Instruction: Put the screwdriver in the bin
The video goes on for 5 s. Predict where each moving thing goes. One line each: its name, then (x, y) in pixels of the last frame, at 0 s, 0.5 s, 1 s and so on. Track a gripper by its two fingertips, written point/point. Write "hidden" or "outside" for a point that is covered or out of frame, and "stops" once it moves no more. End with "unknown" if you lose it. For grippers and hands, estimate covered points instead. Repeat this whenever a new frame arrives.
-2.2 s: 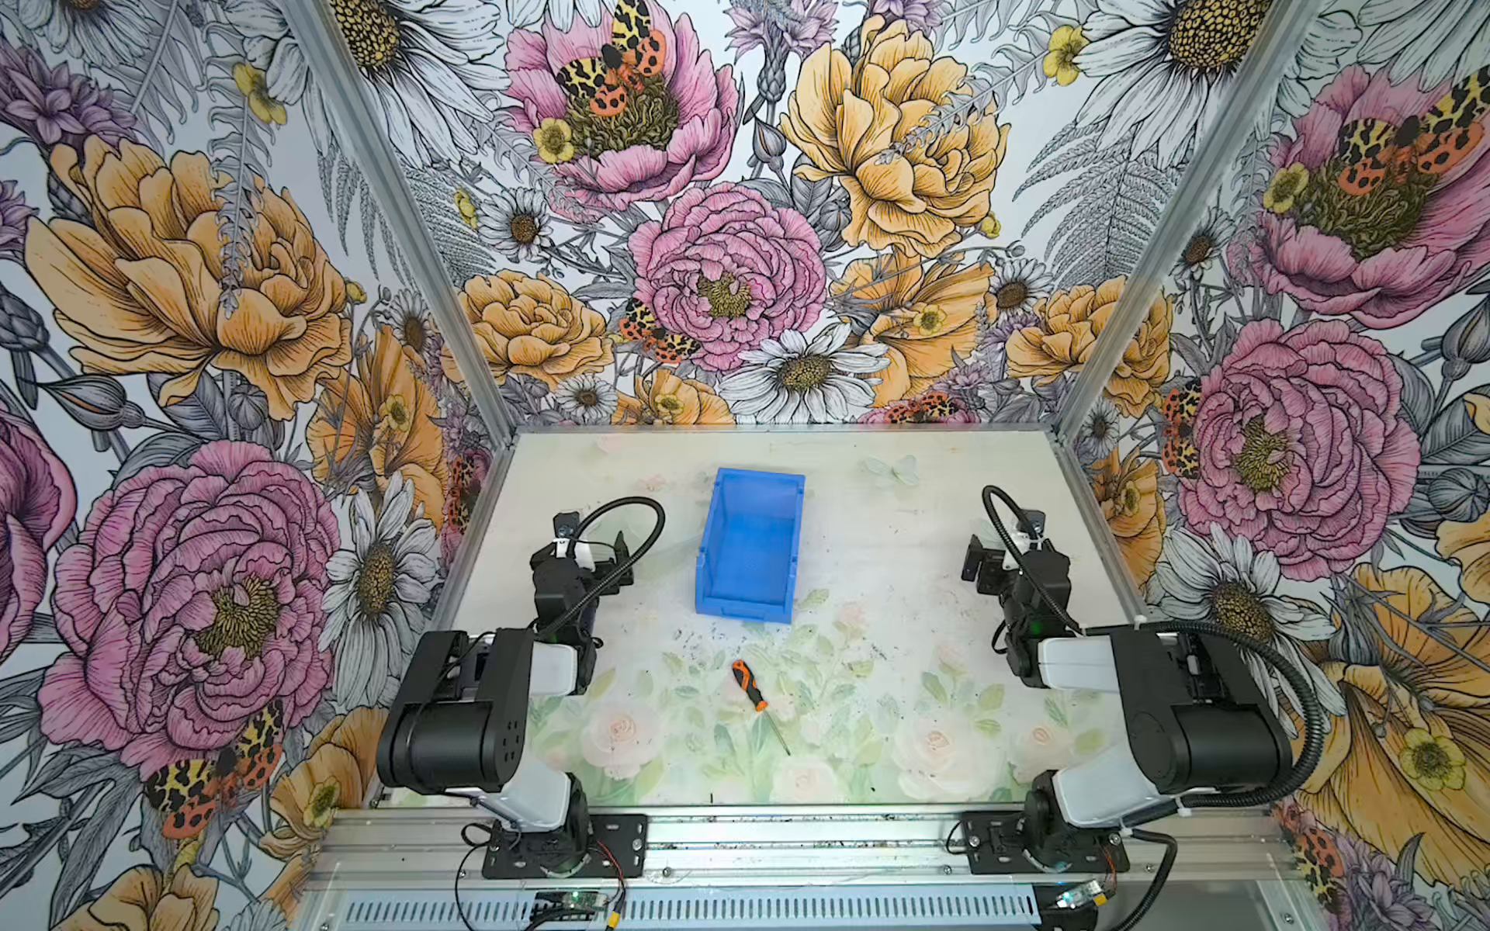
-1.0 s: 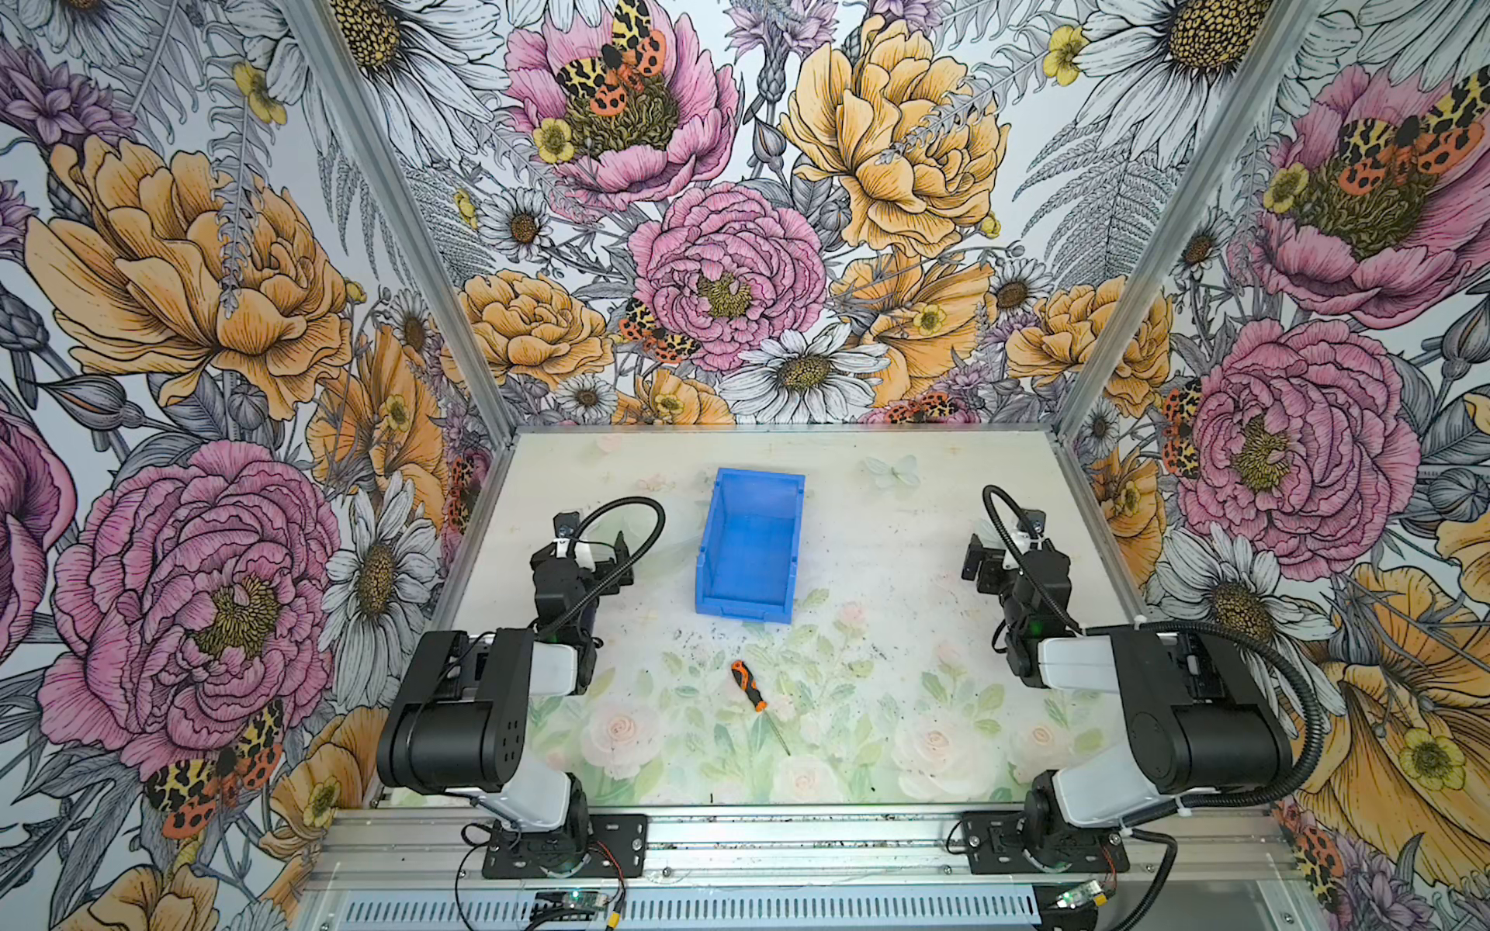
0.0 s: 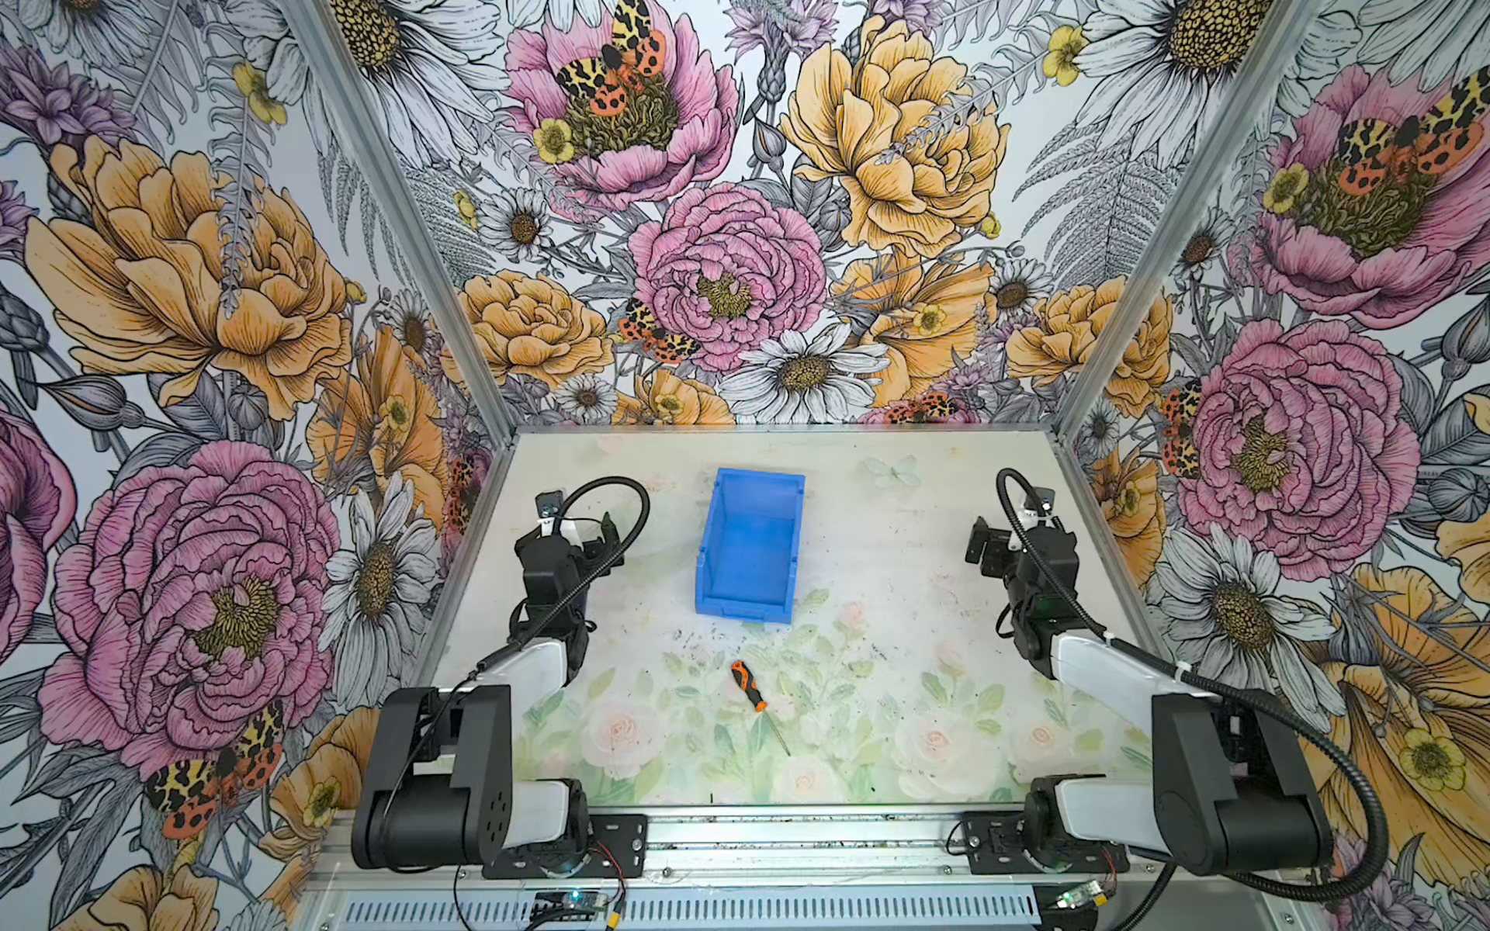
orange and black screwdriver: (757, 701) (757, 701) (757, 701) (757, 701) (757, 701) (757, 701) (757, 701) (758, 694) (757, 640) hidden hidden
robot's left gripper: (546, 526)/(607, 516) (527, 535)/(587, 510) (563, 572)/(617, 543) (614, 627)/(668, 601) (631, 671)/(680, 638) (636, 683)/(685, 649) (635, 685)/(683, 649) (634, 684)/(681, 648) (645, 672)/(690, 640) (658, 641)/(703, 621) (652, 630)/(698, 610)
robot's right gripper: (978, 520)/(1040, 529) (943, 524)/(1003, 537) (830, 597)/(889, 584) (771, 654)/(826, 627) (753, 686)/(803, 656) (733, 704)/(773, 680) (740, 694)/(756, 685) (742, 690)/(751, 686) (738, 618)/(748, 616) (748, 519)/(757, 520) (748, 510)/(756, 511)

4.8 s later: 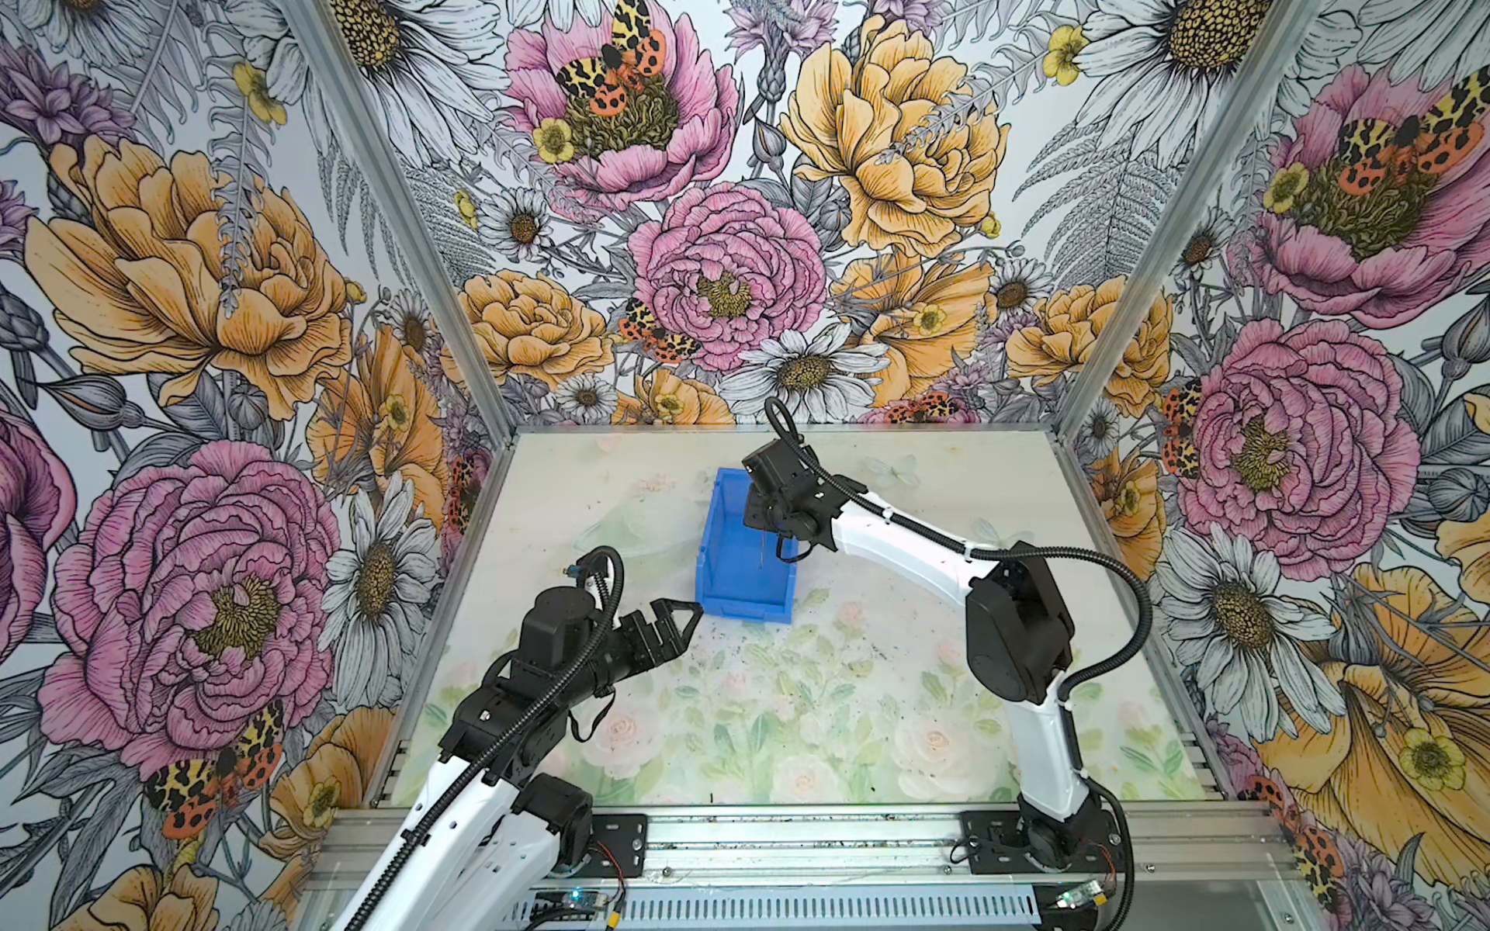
orange and black screwdriver: hidden hidden hidden hidden hidden hidden (752, 535) hidden (719, 560) stops
robot's left gripper: (654, 629)/(700, 610) (647, 632)/(694, 611) (642, 632)/(690, 610) (631, 642)/(680, 618) stops
robot's right gripper: (758, 507)/(766, 508) (740, 518)/(748, 519) (739, 536)/(747, 537) (741, 531)/(749, 532) (739, 530)/(751, 532) (735, 528)/(761, 530) (715, 514)/(767, 512) (710, 529)/(765, 524) (713, 554)/(766, 547) (720, 549)/(751, 545) (728, 547)/(746, 545)

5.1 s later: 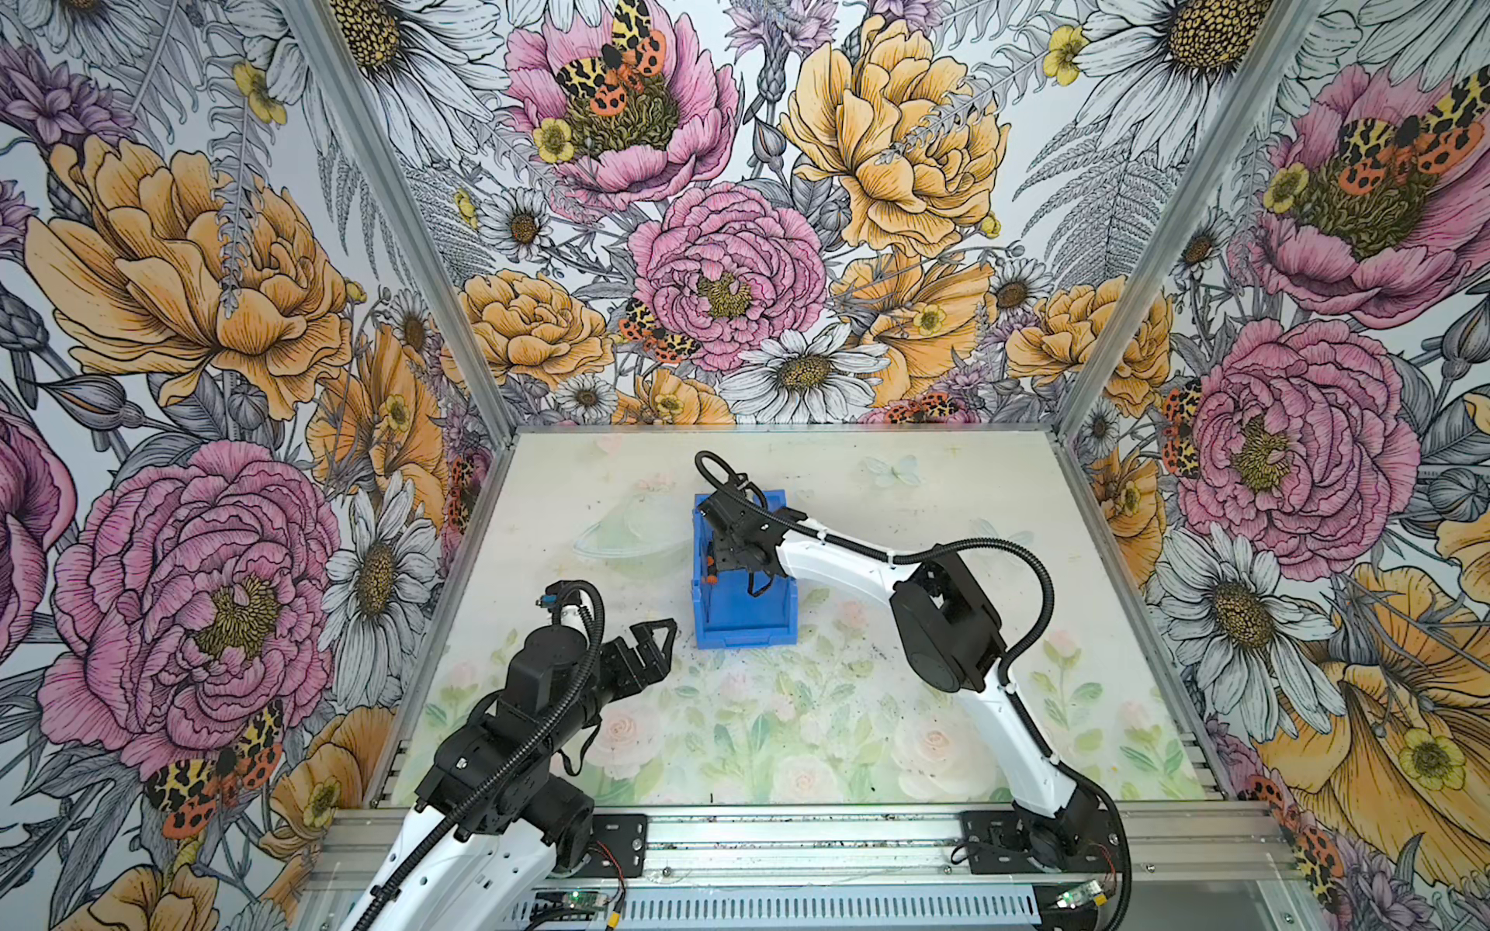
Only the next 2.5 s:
robot's left gripper: (621, 645)/(673, 625) (621, 644)/(673, 625) (627, 629)/(680, 615) (631, 603)/(691, 598) (559, 578)/(620, 558) (536, 579)/(596, 559)
robot's right gripper: (727, 546)/(746, 543) (713, 518)/(737, 515) (749, 537)/(795, 529) (871, 547)/(938, 542) (968, 555)/(1036, 563) (1023, 565)/(1086, 589)

